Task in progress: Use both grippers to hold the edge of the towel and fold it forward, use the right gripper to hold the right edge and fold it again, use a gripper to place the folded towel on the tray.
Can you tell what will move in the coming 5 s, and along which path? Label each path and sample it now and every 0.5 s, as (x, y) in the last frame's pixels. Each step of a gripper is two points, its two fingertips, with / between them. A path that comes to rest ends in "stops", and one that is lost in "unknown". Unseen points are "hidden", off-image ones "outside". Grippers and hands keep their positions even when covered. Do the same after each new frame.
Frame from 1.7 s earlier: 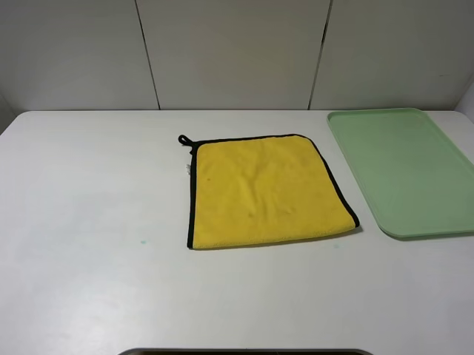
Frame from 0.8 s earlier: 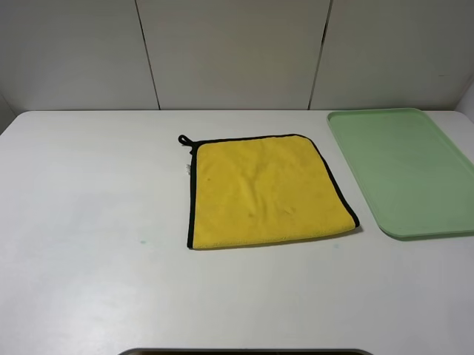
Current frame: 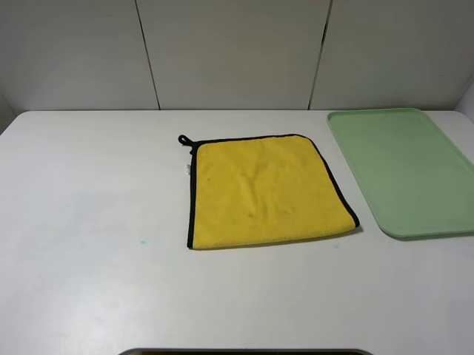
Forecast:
left gripper: outside outside outside outside outside (116, 281)/(108, 206) (130, 285)/(124, 216) (130, 286)/(124, 217) (130, 286)/(124, 217) (147, 279)/(141, 215) (176, 268)/(171, 212)
right gripper: outside outside outside outside outside (335, 237)/(338, 178) (340, 237)/(333, 183) (339, 251)/(329, 201) (345, 262)/(332, 216) stops

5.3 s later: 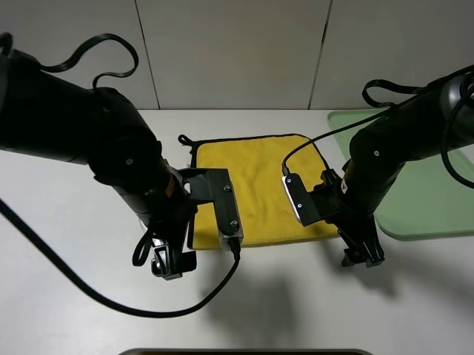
left gripper: (194, 261)/(190, 210) (221, 255)/(212, 210) (230, 265)/(219, 221) (232, 265)/(222, 226) (228, 253)/(224, 235) (224, 243)/(223, 238) (224, 243)/(223, 238) (224, 243)/(223, 238) (223, 243)/(222, 238) (217, 243)/(216, 238) (211, 231)/(210, 226)
right gripper: (344, 263)/(332, 220) (343, 264)/(331, 220) (341, 265)/(330, 220) (338, 265)/(329, 221) (336, 266)/(327, 221) (334, 266)/(326, 221) (331, 257)/(325, 224) (326, 243)/(324, 230) (325, 237)/(324, 231) (326, 231)/(325, 225) (324, 220)/(324, 214)

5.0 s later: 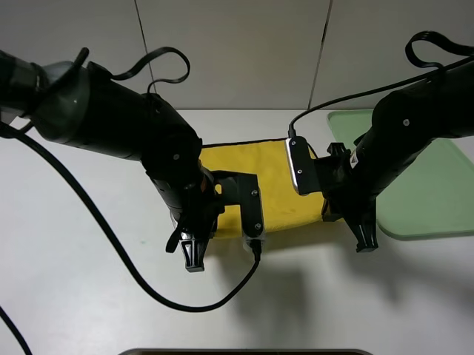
yellow towel with black trim: (263, 189) (263, 194) (265, 202) (268, 215) (271, 221) (273, 222) (272, 222) (268, 218) (264, 215) (265, 217) (265, 219)
left gripper: (212, 231)/(211, 226) (200, 224)/(200, 218) (189, 219)/(189, 213) (180, 220)/(181, 214) (182, 216)/(182, 210) (189, 207)/(189, 201) (194, 198)/(194, 192) (195, 191)/(194, 185) (196, 186)/(195, 180) (207, 192)/(202, 178) (217, 198)/(209, 176)
right gripper: (324, 219)/(324, 213) (324, 229)/(324, 223) (340, 227)/(341, 220) (352, 235)/(353, 228) (360, 238)/(361, 231) (356, 221)/(356, 215) (347, 203)/(347, 197) (336, 193)/(336, 187) (326, 185)/(327, 178) (324, 191)/(325, 175) (322, 197)/(323, 171)

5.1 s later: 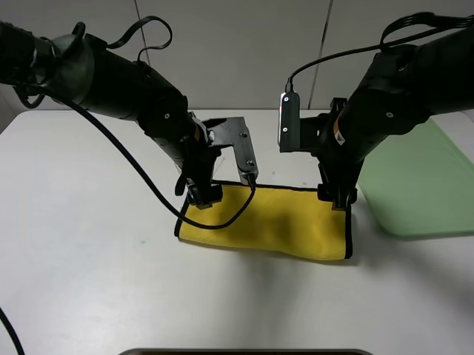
left gripper: (218, 199)/(210, 175) (209, 197)/(199, 167) (182, 183)/(168, 152) (129, 135)/(93, 92) outside outside outside outside outside outside outside
right gripper: (322, 197)/(323, 171) (321, 197)/(322, 167) (317, 197)/(321, 166) (309, 197)/(324, 168) (302, 199)/(325, 172) (294, 200)/(322, 175) (291, 200)/(321, 176) (290, 200)/(321, 176) (287, 202)/(323, 179) (283, 205)/(325, 185) (290, 215)/(345, 206)

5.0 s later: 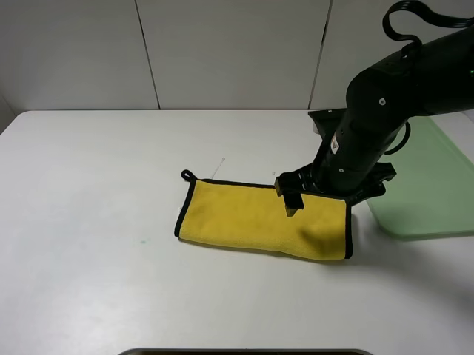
yellow towel with black trim: (265, 220) (265, 220) (265, 220) (265, 220) (265, 220) (265, 220) (265, 220) (266, 220) (269, 219) (274, 205) (299, 180)
right gripper: (290, 215)/(345, 206) (280, 215)/(340, 214) (280, 213)/(342, 217) (283, 212)/(346, 219) (299, 212)/(360, 219) (306, 229)/(363, 235) (312, 237)/(364, 243) (321, 237)/(352, 239) (328, 233)/(333, 231) (330, 195)/(335, 194) (348, 153)/(353, 152)

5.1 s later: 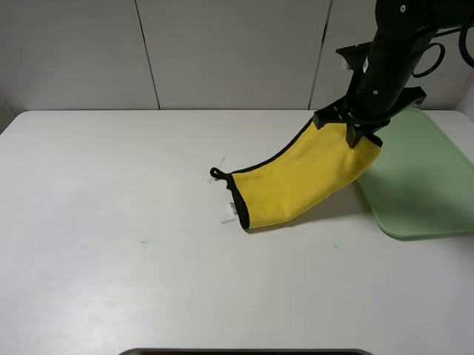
yellow towel with black trim: (303, 176) (295, 185) (282, 192) (276, 195) (276, 194) (277, 193) (277, 193) (277, 193) stops
right gripper: (350, 146)/(355, 145) (335, 161)/(340, 159) (299, 170)/(305, 168) (278, 181)/(283, 180) (272, 182)/(290, 174) (269, 180)/(304, 164) (277, 182)/(317, 162) (286, 189)/(323, 169) (289, 192)/(317, 176) (292, 189)/(308, 180) (294, 188)/(301, 183)

